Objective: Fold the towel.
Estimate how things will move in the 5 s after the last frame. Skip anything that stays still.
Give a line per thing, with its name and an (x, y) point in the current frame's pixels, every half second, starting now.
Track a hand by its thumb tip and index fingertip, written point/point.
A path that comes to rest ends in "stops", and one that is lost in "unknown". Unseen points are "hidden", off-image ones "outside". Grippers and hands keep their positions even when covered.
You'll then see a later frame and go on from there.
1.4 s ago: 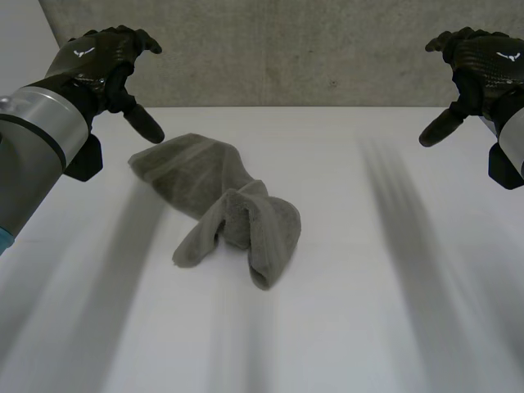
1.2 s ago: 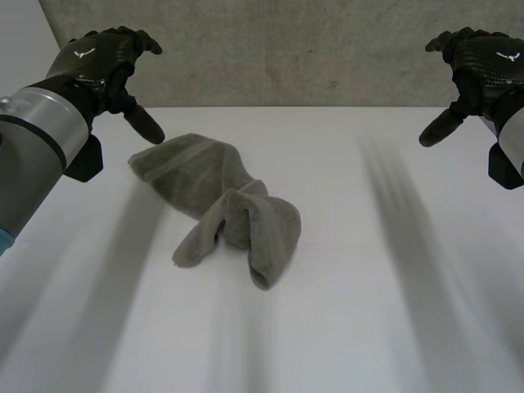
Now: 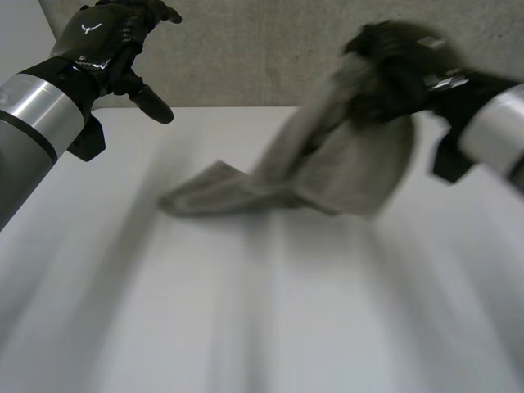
gray towel: (319, 160) (298, 194) (277, 227) (260, 255) (260, 255) (270, 248) (269, 133) (260, 237) (260, 237) (250, 240) (242, 237)
left robot hand: (169, 120)/(179, 20) (172, 122)/(182, 25) (176, 125)/(185, 29) (177, 144)/(188, 55) (167, 230)/(196, 170) (151, 210)/(166, 180) (122, 100)/(128, 75) (152, 269)/(174, 202) (153, 242)/(174, 195) (146, 237)/(156, 226) (141, 226)/(154, 204)
right robot hand: (352, 111)/(345, 57) (367, 158)/(342, 97) (381, 206)/(339, 137) (382, 250)/(329, 175) (330, 273)/(294, 201) (331, 245)/(313, 202) (393, 63)/(397, 34) (375, 233)/(363, 214) (377, 237)/(364, 219) (379, 237)/(366, 218) (387, 200)/(376, 180)

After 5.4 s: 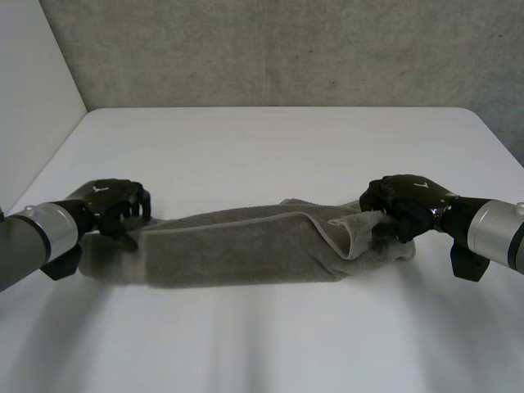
gray towel: (246, 246) (246, 246) (256, 243) (276, 248) (266, 251) (254, 252) (255, 254) (275, 278) (277, 284) (275, 270) (293, 126)
left robot hand: (133, 247)/(147, 221) (114, 250)/(125, 235) (107, 252)/(119, 235) (115, 248)/(129, 230) (93, 235)/(109, 213) (72, 221)/(88, 198) (70, 218)/(86, 195) (75, 218)/(91, 198) (79, 222)/(96, 202) (82, 210)/(98, 190) outside
right robot hand: (376, 230)/(363, 211) (377, 231)/(365, 213) (401, 213)/(397, 185) (419, 212)/(398, 141) (394, 235)/(369, 183) (372, 260)/(350, 231) (386, 255)/(367, 234) (398, 281)/(380, 263) (396, 303)/(371, 276) (401, 268)/(379, 249) (411, 133)/(397, 111)

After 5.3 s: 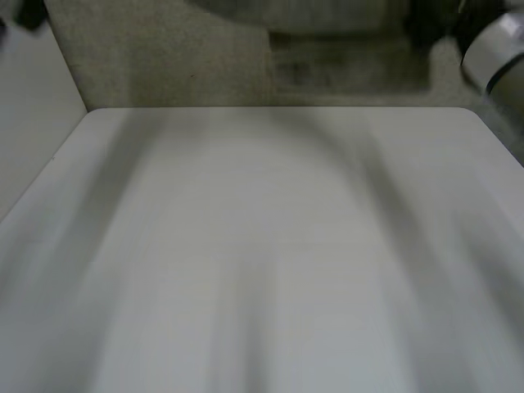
gray towel: (307, 20) (293, 95) (280, 170) (273, 200) (271, 200) (252, 180) (259, 212) (253, 208) (254, 221) (254, 224) (256, 226)
left robot hand: outside outside (131, 213)/(144, 190) (128, 211)/(139, 190) (123, 208)/(132, 189) (91, 148)/(98, 127) (114, 191)/(121, 174) (95, 167)/(104, 148) (91, 187)/(100, 170) (95, 190)/(104, 173) (101, 195)/(109, 178)
right robot hand: (418, 39)/(409, 12) (406, 126)/(393, 104) (394, 213)/(377, 195) (389, 244)/(372, 227) (390, 237)/(374, 220) (426, 147)/(411, 135) (410, 211)/(396, 201) (402, 214)/(387, 197) (376, 261)/(364, 215) (374, 285)/(358, 236) (375, 302)/(357, 257)

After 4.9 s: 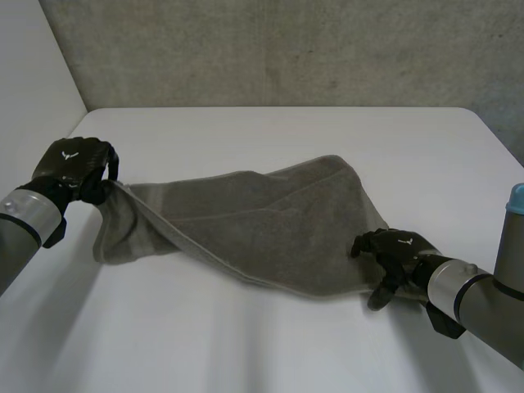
gray towel: (257, 227) (253, 223) (263, 204) (286, 162) (270, 111) (290, 172) (301, 210) (298, 218) (296, 226) (295, 229) (311, 229)
left robot hand: (104, 196)/(112, 179) (88, 191)/(96, 175) (77, 160)/(86, 144) (61, 100)/(71, 82) outside (117, 138)/(124, 125) (110, 156)/(119, 139) (114, 175)/(125, 144) (118, 193)/(130, 148) (133, 236)/(151, 184) (131, 242)/(149, 190)
right robot hand: (372, 306)/(354, 255) (386, 286)/(371, 265) (418, 225)/(402, 206) (449, 146)/(429, 123) outside (436, 145)/(424, 129) (451, 166)/(432, 143) (449, 180)/(427, 137) (447, 194)/(421, 131) (442, 270)/(410, 211) (450, 258)/(436, 238)

